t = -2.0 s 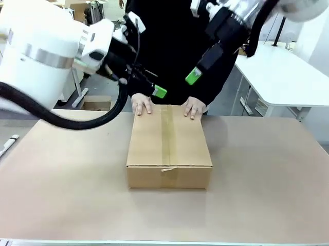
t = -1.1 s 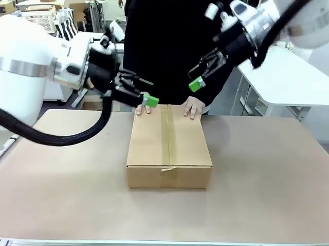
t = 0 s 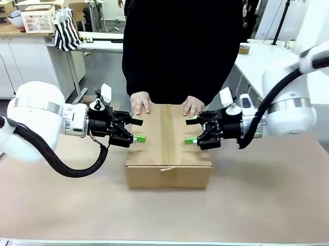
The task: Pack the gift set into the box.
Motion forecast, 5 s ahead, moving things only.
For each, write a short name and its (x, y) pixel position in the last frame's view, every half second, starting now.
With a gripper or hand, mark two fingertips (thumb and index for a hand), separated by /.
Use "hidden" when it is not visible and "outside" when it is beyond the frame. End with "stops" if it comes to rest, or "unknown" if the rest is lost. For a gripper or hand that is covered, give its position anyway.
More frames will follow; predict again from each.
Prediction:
brown packing tape roll: (243, 50) (243, 50) (243, 50) (243, 50) (243, 50) (243, 50) (247, 49) (245, 45) (221, 43) (181, 53) (188, 50)
hand on the left: (150, 105)/(148, 112) (151, 105)/(148, 112) (150, 105)/(148, 113) (150, 105)/(147, 113) (176, 103)/(171, 109) outside outside (221, 75)/(220, 80) (217, 41)/(217, 47) (184, 38)/(182, 46) (182, 49)/(189, 55)
hand on the right: (182, 105)/(185, 115) (182, 105)/(185, 115) (182, 105)/(185, 115) (182, 105)/(185, 115) (198, 99)/(201, 106) (221, 67)/(224, 68) (238, 48)/(243, 45) (239, 42)/(245, 44) (216, 36)/(217, 45) (185, 42)/(184, 48) (197, 28)/(197, 41)
robot's left gripper: (146, 140)/(143, 122) (150, 148)/(151, 129) (149, 150)/(150, 132) stops
robot's right gripper: (187, 122)/(185, 139) (179, 132)/(180, 149) stops

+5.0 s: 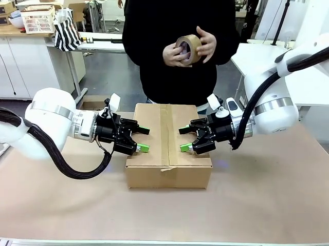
brown packing tape roll: (188, 50) (196, 63) (187, 69) (179, 74) (174, 80) (169, 88) (167, 98) (170, 108) (171, 108) (170, 104) (169, 97)
hand on the left: (182, 49)/(189, 55) (190, 54)/(190, 60) (184, 54)/(185, 61) (177, 53)/(180, 62) (171, 67)/(173, 71) (170, 101)/(171, 107) (170, 139)/(170, 146) (172, 173)/(170, 182) (171, 178)/(166, 186) (171, 151)/(168, 160) (172, 102)/(174, 114)
hand on the right: (197, 28)/(197, 41) (192, 48)/(195, 54) (185, 52)/(188, 60) (178, 56)/(182, 65) (170, 63)/(177, 70) (167, 76)/(174, 83) (167, 89)/(174, 96) (170, 100)/(177, 105) (169, 101)/(177, 105) (168, 96)/(176, 101) (168, 86)/(174, 95)

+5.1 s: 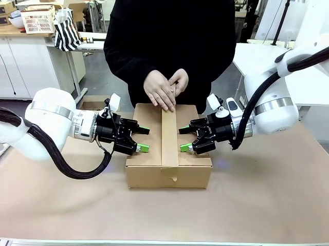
brown packing tape roll: (169, 96) (167, 92) (165, 96) (165, 103) (180, 103) (201, 99) (210, 99) hidden hidden hidden hidden
hand on the left: (173, 92)/(175, 105) (171, 91)/(174, 103) (169, 95)/(172, 105) (168, 99)/(173, 109) (172, 100)/(173, 114) (176, 104)/(172, 120) (173, 112)/(172, 123) outside outside outside outside
hand on the right: (168, 85)/(174, 93) (167, 85)/(172, 92) (166, 92)/(171, 97) (165, 98)/(171, 101) (179, 95)/(186, 99) (198, 91)/(206, 96) (208, 91)/(216, 95) outside outside outside outside

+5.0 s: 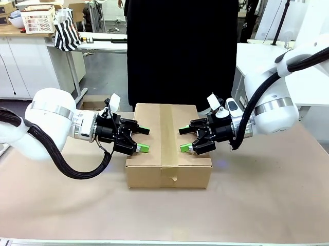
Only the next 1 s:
robot's left gripper: (149, 150)/(150, 132) (152, 147)/(152, 131) (126, 111)/(136, 116)
robot's right gripper: (179, 133)/(180, 148) (179, 131)/(180, 146) (212, 118)/(217, 117)

